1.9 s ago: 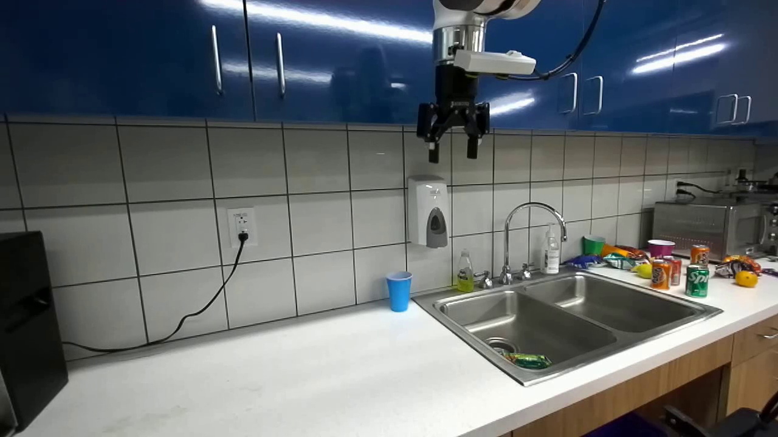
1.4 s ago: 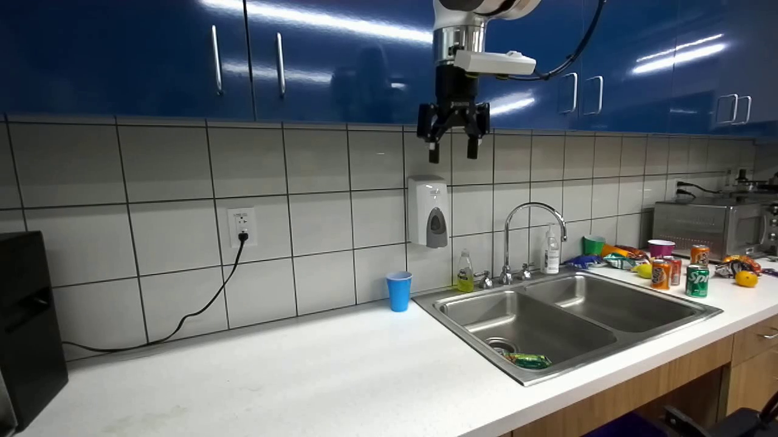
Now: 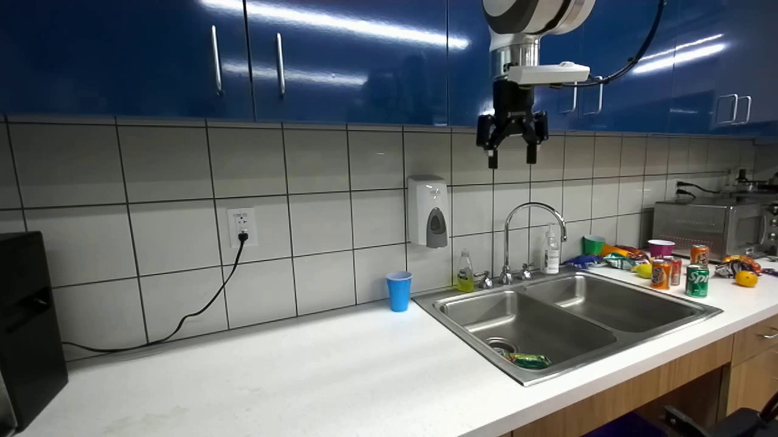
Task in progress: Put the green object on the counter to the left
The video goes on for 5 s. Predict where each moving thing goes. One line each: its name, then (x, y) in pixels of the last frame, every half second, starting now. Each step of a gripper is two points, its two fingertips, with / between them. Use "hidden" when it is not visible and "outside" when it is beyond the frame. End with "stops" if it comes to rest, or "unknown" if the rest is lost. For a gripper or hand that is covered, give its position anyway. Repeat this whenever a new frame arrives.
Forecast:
gripper: (529, 163)/(495, 168) (559, 156)/(523, 162) (571, 161)/(537, 167) (568, 201)/(539, 208) (555, 233)/(529, 241) (547, 260)/(523, 270) (553, 280)/(529, 291) (553, 299)/(530, 310) (552, 313)/(531, 325) (553, 325)/(532, 338) (553, 328)/(533, 342)

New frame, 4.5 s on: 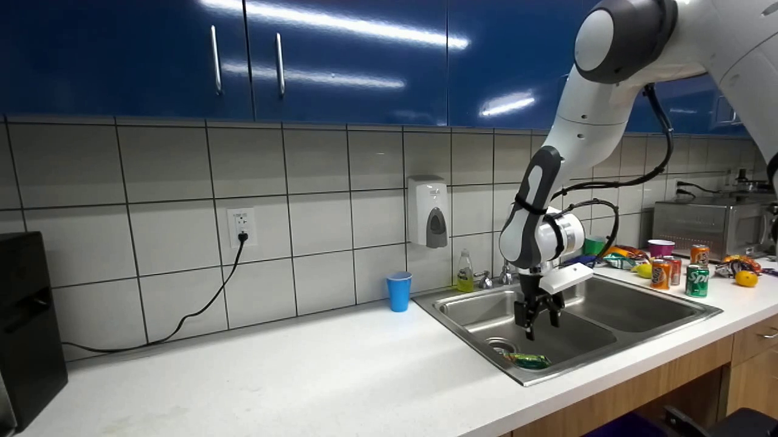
gripper: (553, 325)/(532, 338) (553, 328)/(532, 342) (553, 328)/(532, 341) (555, 329)/(534, 342) (554, 333)/(533, 345) (546, 342)/(527, 353) (540, 342)/(524, 354) (535, 344)/(523, 357) (535, 348)/(526, 361) (531, 350)/(525, 363) (529, 352)/(523, 365)

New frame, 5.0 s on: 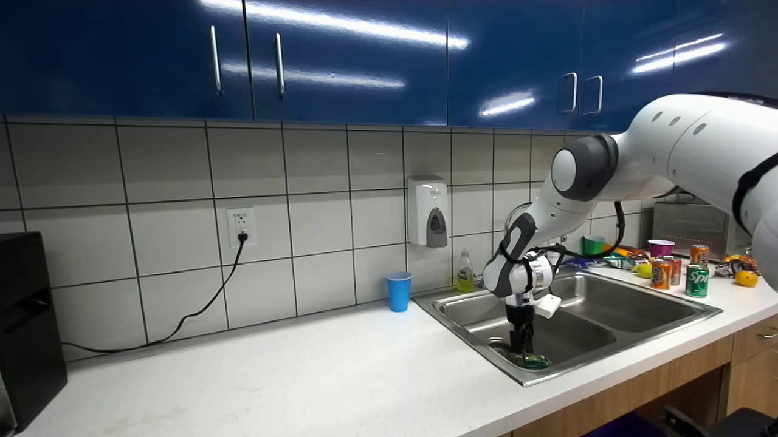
green snack bar: (526, 359) (526, 359) (526, 359) (526, 359) (526, 359) (527, 359) (529, 359) (527, 353) (520, 337) (519, 327) (525, 322)
gripper: (529, 352)/(523, 365) (526, 349)/(521, 362) (528, 351)/(524, 363) (529, 352)/(525, 364) (530, 353)/(526, 366) (531, 357)/(529, 366) (531, 358)/(529, 364) (530, 353)/(527, 359) (525, 340)/(520, 345) (526, 330)/(519, 335) (533, 324)/(526, 329)

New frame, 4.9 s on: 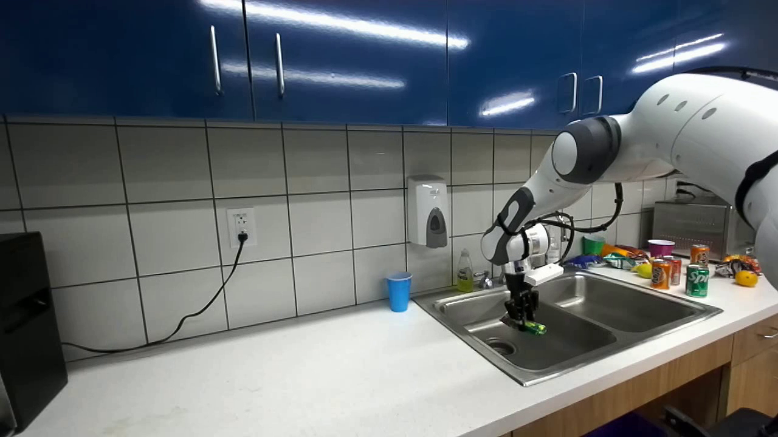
green snack bar: (524, 323) (529, 318) (531, 313) (532, 311) (526, 313) (512, 320) (497, 332) (484, 347) (476, 359) (471, 371) (467, 377)
gripper: (531, 326)/(524, 331) (537, 320)/(530, 325) (538, 315)/(531, 320) (541, 312)/(534, 317) (534, 313)/(528, 319) (519, 319)/(515, 326) (501, 332)/(499, 340) (488, 345)/(488, 355) (480, 356)/(481, 366) (472, 369)/(474, 380) (466, 378)/(468, 389)

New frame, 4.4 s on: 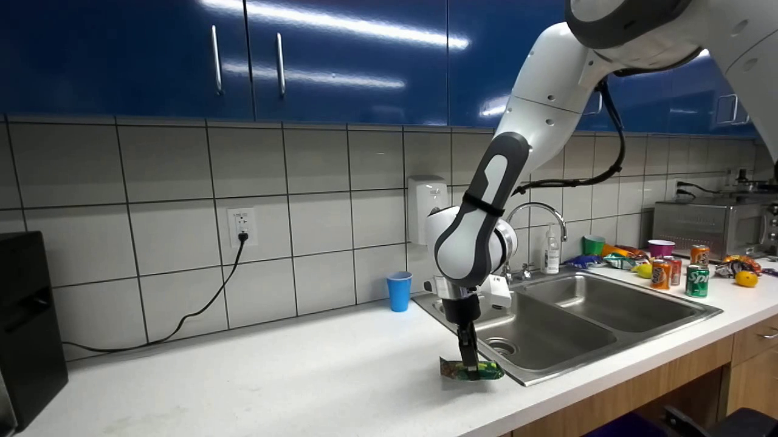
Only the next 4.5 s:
green snack bar: (472, 370) (468, 376) (464, 382) stops
gripper: (474, 367)/(475, 377) (467, 377)/(469, 388) (463, 379)/(465, 394) (458, 369)/(461, 391) (455, 354)/(456, 375) (462, 332)/(459, 351) (481, 312)/(473, 329) (502, 301)/(491, 316) stops

